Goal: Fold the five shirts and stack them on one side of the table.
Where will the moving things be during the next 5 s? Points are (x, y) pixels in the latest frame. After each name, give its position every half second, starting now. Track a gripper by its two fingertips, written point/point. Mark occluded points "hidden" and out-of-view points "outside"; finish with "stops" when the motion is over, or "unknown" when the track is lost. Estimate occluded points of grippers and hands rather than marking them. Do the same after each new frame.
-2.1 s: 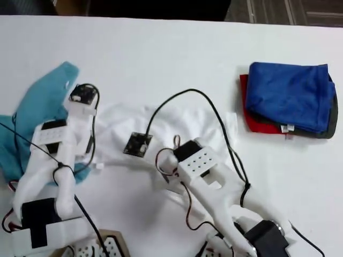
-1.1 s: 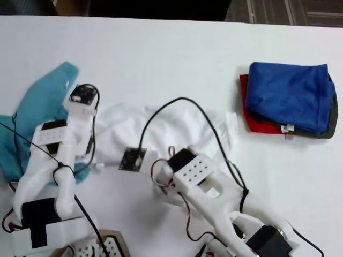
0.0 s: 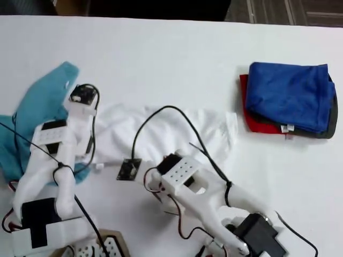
right gripper: (155, 190)/(158, 186) (161, 187)/(164, 183) (159, 192)/(162, 188) (158, 192)/(161, 187) (158, 187)/(161, 183) (161, 180)/(164, 176) (173, 146)/(176, 142) (175, 130)/(179, 126) (171, 127)/(175, 123) (155, 130)/(159, 126) (175, 132)/(179, 128)

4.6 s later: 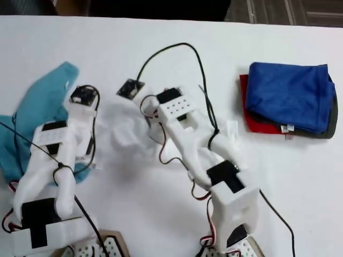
white shirt: (150, 137) (150, 137) (150, 137) (150, 137) (150, 137) (150, 137) (150, 137) (150, 137) (150, 137) (158, 137) (172, 137)
teal shirt: (41, 131) (41, 131) (41, 131) (41, 131) (32, 130) (16, 128) stops
left gripper: (81, 139)/(87, 140) (81, 139)/(87, 140) (80, 139)/(87, 140) (55, 132)/(67, 134) (25, 141)/(42, 142) outside (21, 112)/(43, 112) (59, 129)/(80, 131) (73, 134)/(85, 135) (108, 130)/(114, 132) (161, 123)/(165, 126)
right gripper: (151, 131)/(155, 126) (181, 133)/(185, 129) (198, 132)/(202, 128) (202, 123)/(206, 119) (203, 120)/(207, 116) (203, 128)/(207, 124) (204, 127)/(208, 123) (204, 126)/(208, 123) (210, 127)/(214, 123) (223, 144)/(228, 141) (238, 173)/(243, 170)

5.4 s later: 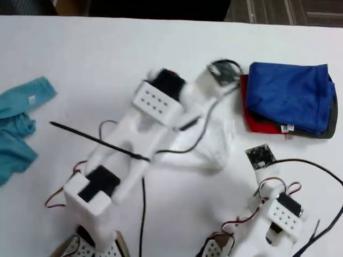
white shirt: (183, 137) (188, 141) stops
left gripper: (203, 117)/(206, 122) (215, 127)/(220, 133) (176, 104)/(187, 114) (75, 80)/(83, 82) (48, 108)/(56, 108) (62, 137)/(69, 138) (66, 138)/(73, 139) (70, 139)/(77, 140) stops
right gripper: (250, 195)/(256, 193) (252, 198)/(258, 195) (249, 190)/(255, 187) (223, 153)/(228, 150) (164, 134)/(168, 130) (153, 135)/(158, 131) (162, 135)/(167, 131) (171, 134)/(176, 131) (189, 146)/(200, 148) (196, 151)/(207, 157) (206, 133)/(213, 132)

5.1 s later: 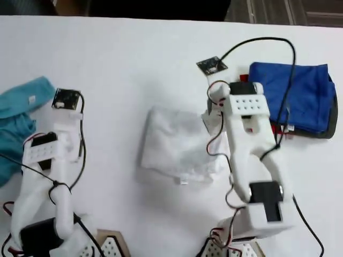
white shirt: (188, 144) (189, 145) (191, 144) (194, 136) (193, 138) (193, 139) (193, 139) (193, 139) (193, 138) (193, 138) (204, 125)
right gripper: (208, 128)/(214, 125) (211, 127)/(217, 127) (217, 126)/(223, 127) (221, 108)/(226, 105) (217, 114)/(222, 111) (206, 137)/(211, 133) (217, 146)/(222, 142) (215, 145)/(222, 145) (210, 139)/(217, 147) (211, 141)/(216, 148) (225, 124)/(229, 128)

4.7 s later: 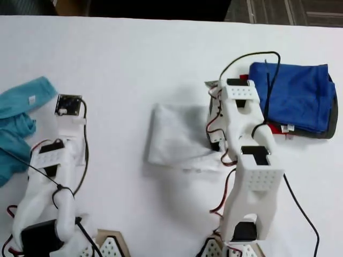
white shirt: (193, 138) (212, 116) (257, 76) (284, 69) (289, 76) (293, 82) (297, 83) stops
left gripper: (75, 144)/(81, 145) (75, 144)/(81, 145) (75, 144)/(81, 145) (75, 144)/(81, 145) (75, 144)/(81, 145) (75, 144)/(81, 145) (75, 144)/(81, 145) (75, 144)/(81, 145) (75, 144)/(81, 145) (53, 137)/(59, 138) (30, 131)/(37, 131)
right gripper: (212, 144)/(216, 149) (233, 111)/(237, 114) (276, 76)/(281, 76) (305, 69)/(310, 69) (307, 79)/(312, 77) (309, 87)/(314, 86) (300, 82)/(305, 81) (279, 78)/(284, 78) (278, 96)/(284, 97) (258, 106)/(264, 106) (237, 116)/(243, 115)

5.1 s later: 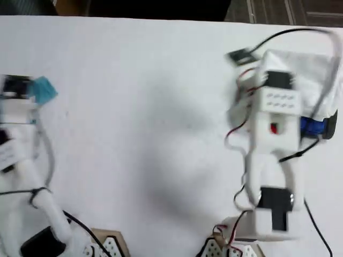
teal shirt: (16, 128) (16, 128) (16, 128) (16, 128) (16, 128) (16, 128) (24, 116) (75, 104) (115, 120) (107, 126) (93, 135)
left gripper: (26, 130)/(33, 130) outside outside (0, 102)/(4, 97) outside outside (18, 103)/(24, 104) (67, 85)/(73, 88) (101, 80)/(107, 84) (85, 86)/(93, 91) (67, 99)/(83, 112)
right gripper: (233, 118)/(239, 117) (225, 140)/(230, 138) (216, 162)/(222, 159) (213, 170)/(218, 167) (213, 170)/(218, 167) (212, 171)/(217, 167) (212, 171)/(217, 168) (211, 169)/(216, 165) (203, 149)/(209, 146) (203, 146)/(208, 143) (203, 152)/(208, 149)

